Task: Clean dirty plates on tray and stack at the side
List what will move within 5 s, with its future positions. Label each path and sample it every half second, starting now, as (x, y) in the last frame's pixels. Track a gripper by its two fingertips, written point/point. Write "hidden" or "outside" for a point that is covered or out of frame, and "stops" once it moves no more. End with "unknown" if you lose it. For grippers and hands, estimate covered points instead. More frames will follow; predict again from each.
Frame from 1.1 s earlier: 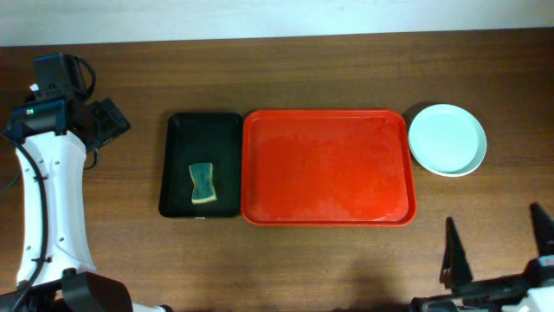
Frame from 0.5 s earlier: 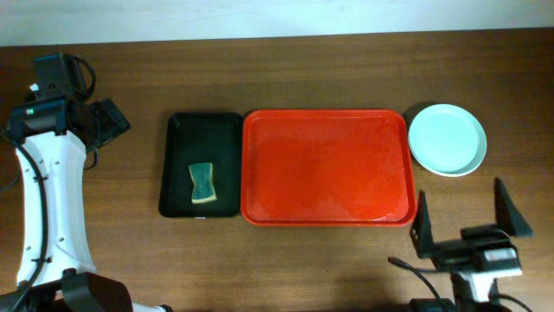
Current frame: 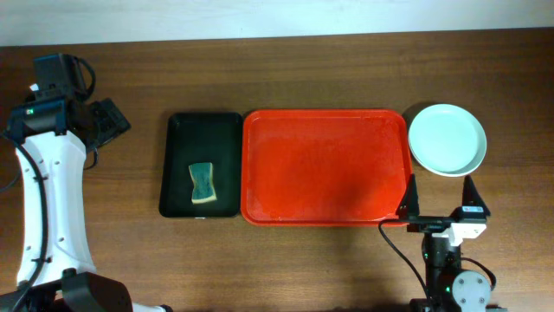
robot's left gripper: (70, 153)/(113, 126) (70, 153)/(113, 126) (70, 153)/(113, 126) (70, 153)/(113, 126) (68, 150)/(112, 123) (44, 169)/(104, 137) (34, 275)/(97, 239) (43, 284)/(103, 249) (20, 212)/(83, 208) (59, 202)/(116, 202) (98, 189)/(146, 187)
robot's right gripper: (414, 175)/(465, 176) (402, 186)/(448, 188) stops

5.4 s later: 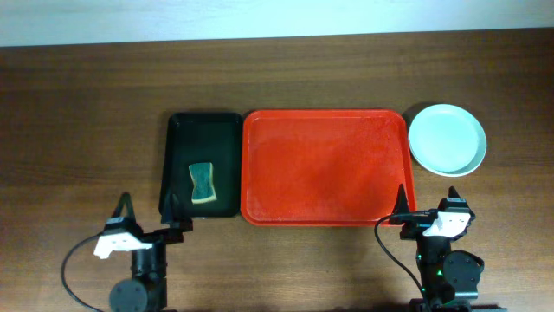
robot's left gripper: (124, 191)/(166, 184) (140, 201)/(183, 193) stops

